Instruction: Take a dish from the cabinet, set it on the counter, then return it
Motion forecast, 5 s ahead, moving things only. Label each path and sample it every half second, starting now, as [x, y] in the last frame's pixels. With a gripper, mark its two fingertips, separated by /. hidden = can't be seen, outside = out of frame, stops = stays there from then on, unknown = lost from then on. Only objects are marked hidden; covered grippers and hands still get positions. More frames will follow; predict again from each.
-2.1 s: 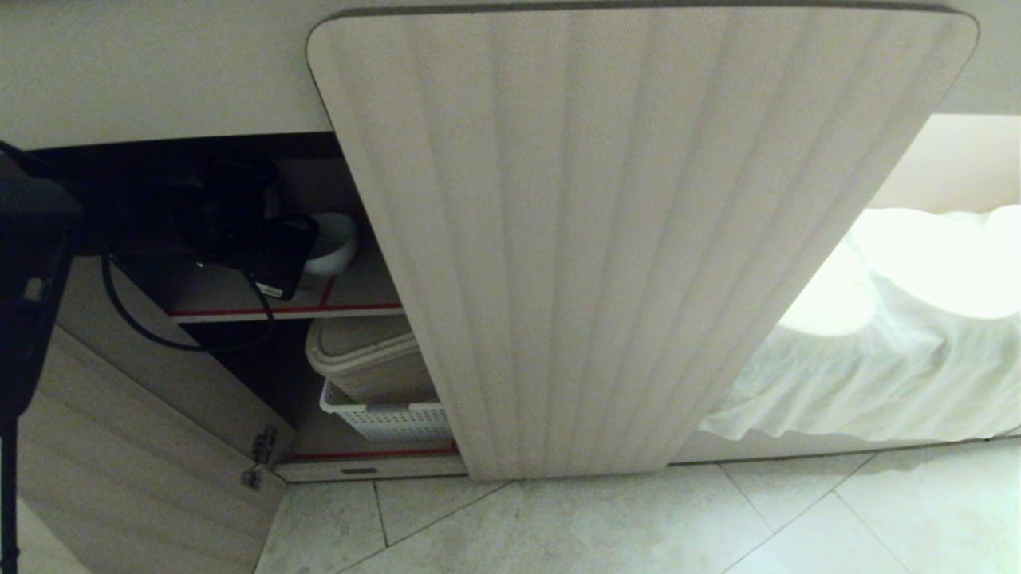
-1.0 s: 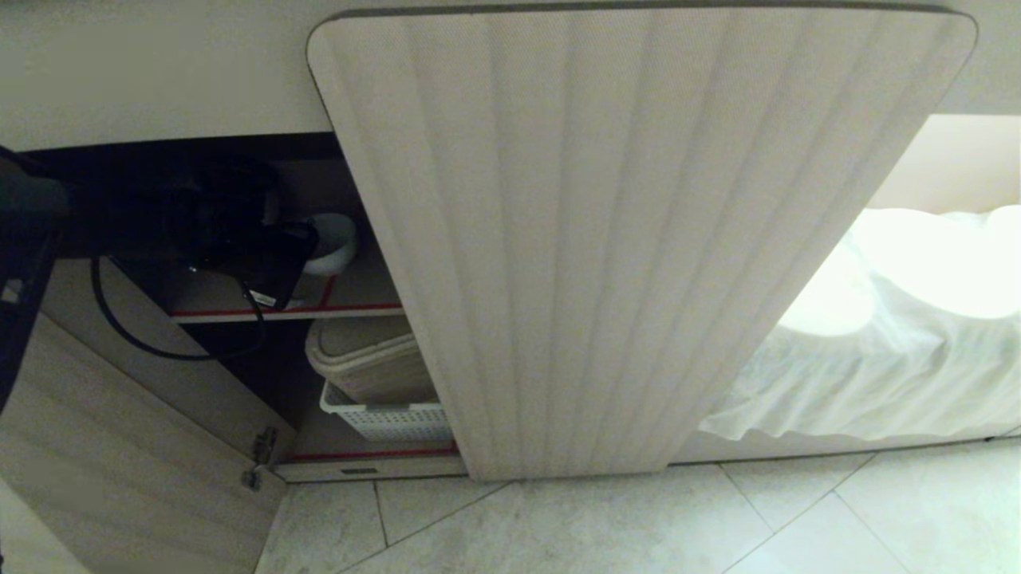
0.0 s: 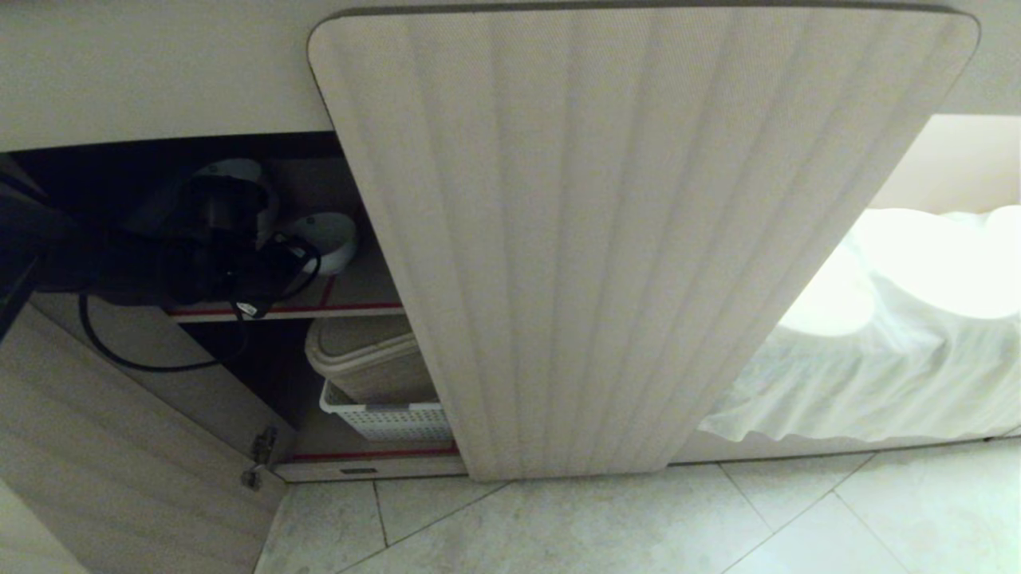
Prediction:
robot's left gripper: [262, 301]/[299, 252] [256, 287]/[296, 239] [251, 290]/[293, 239] [241, 287]/[286, 236] [233, 268]/[284, 223] [225, 269]/[283, 228] [231, 270]/[283, 236] [253, 250]/[256, 248] [253, 251]/[255, 250] [255, 267]/[257, 266] [251, 291]/[253, 290]

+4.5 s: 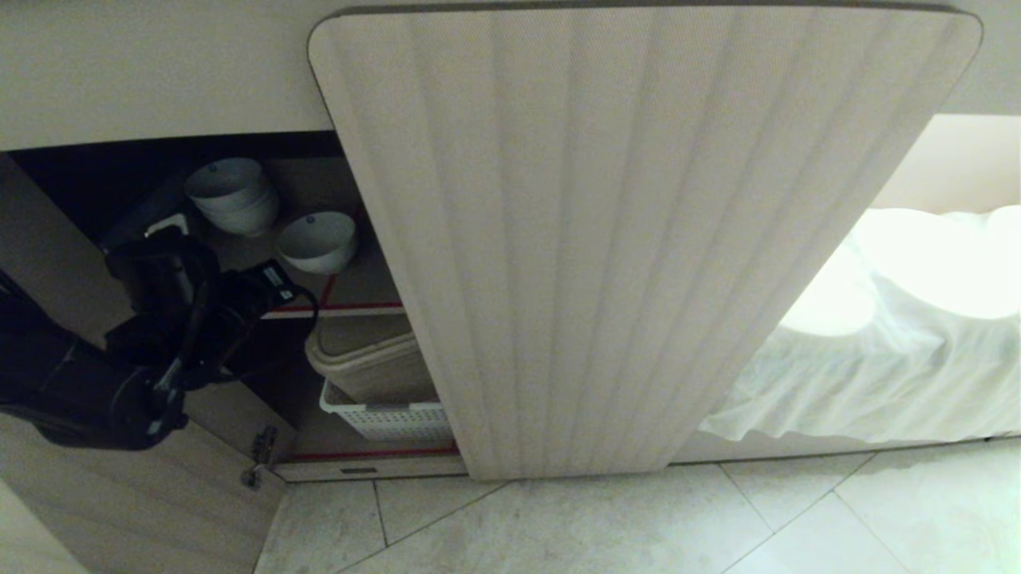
robot's left gripper: [255, 268]/[257, 267] [251, 293]/[253, 292] [245, 312]/[248, 311] [238, 332]/[240, 331] [222, 358]/[224, 358] [201, 390]/[204, 389] [154, 420]/[158, 419] [83, 505]/[86, 505] outside outside outside

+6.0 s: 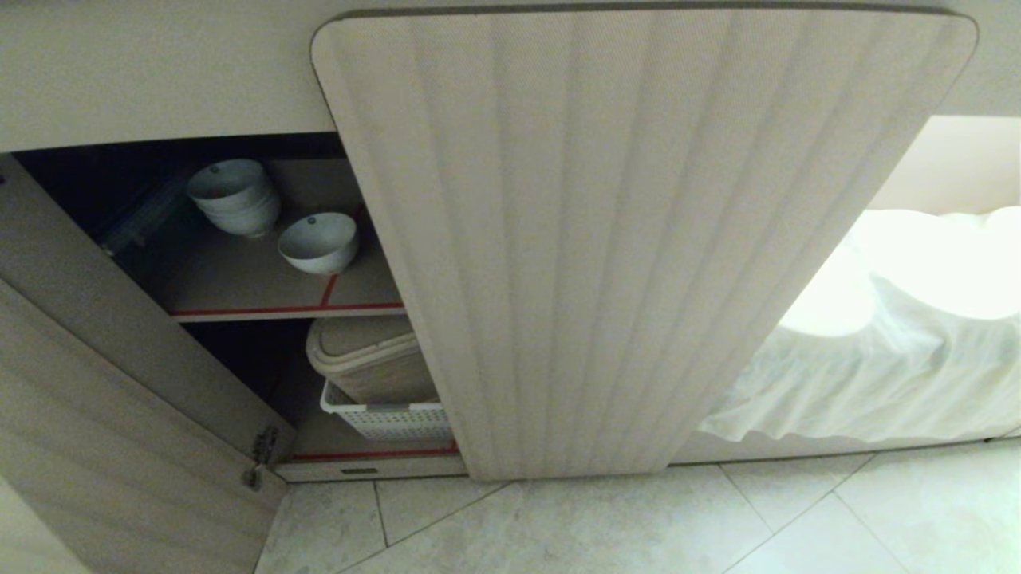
ribbed beige cabinet door: [83, 454] [85, 433] [88, 412] [91, 385] [100, 341] [104, 322] [104, 322] [104, 321] [118, 308] [147, 287] [168, 278]

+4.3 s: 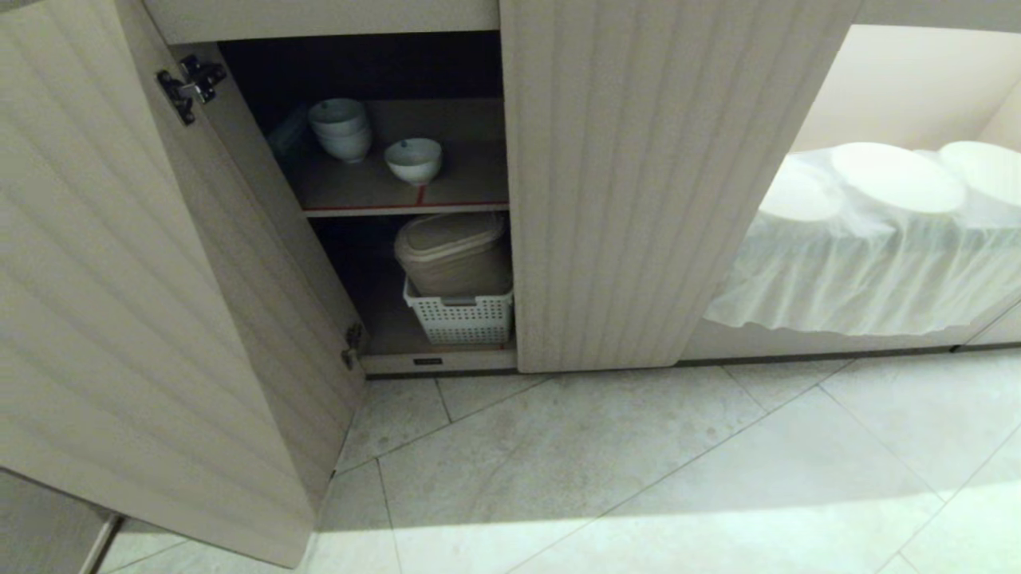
ribbed beige cabinet door: [134, 293] [166, 278] stops

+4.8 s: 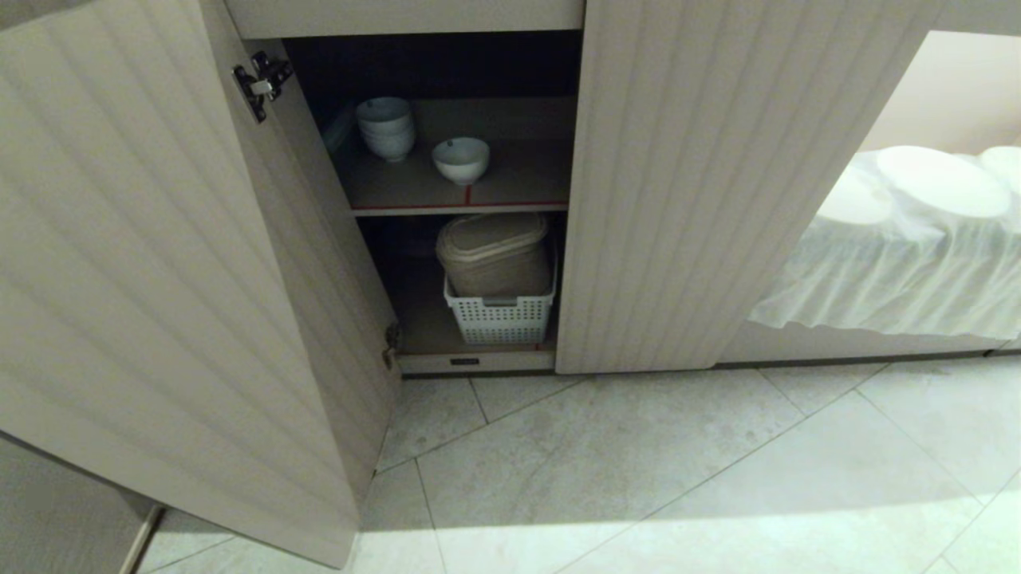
robot's left gripper: outside outside outside outside outside outside outside outside outside outside [29, 340]/[32, 339]

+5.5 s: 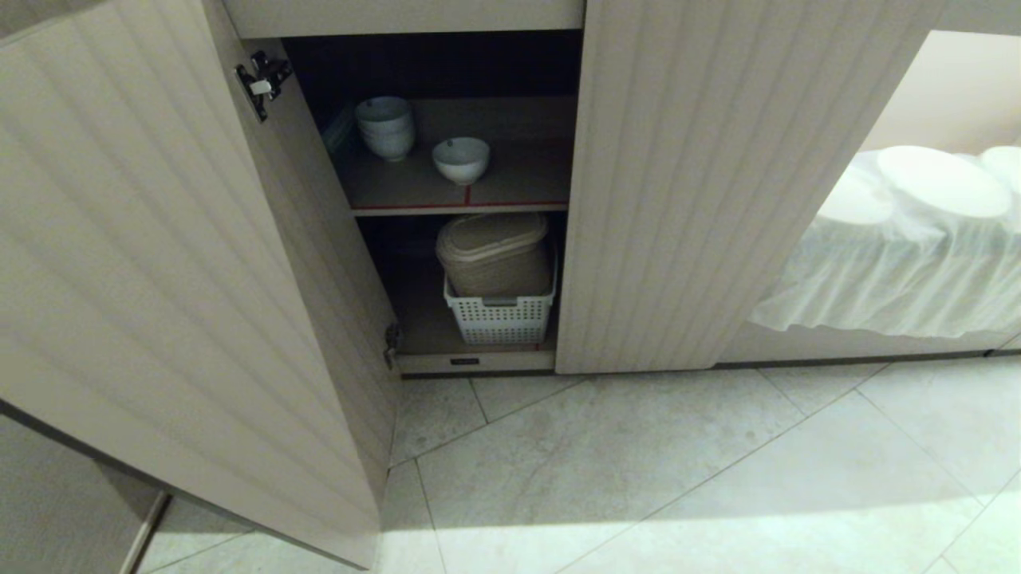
ribbed beige cabinet door: [182, 273] [185, 272] [189, 270] [193, 269] [202, 265] [210, 261] [222, 257] [237, 256] [253, 254] [278, 254] [297, 254]
robot's left gripper: [49, 341]/[52, 339] [71, 339]/[73, 338] [85, 338]/[87, 337] [117, 335]/[119, 335] [148, 335]/[150, 334] [178, 314]/[179, 314] [206, 298]/[207, 297] [232, 286]/[234, 286] [251, 267]/[253, 267] [272, 259]/[274, 259] [291, 254]/[292, 253]

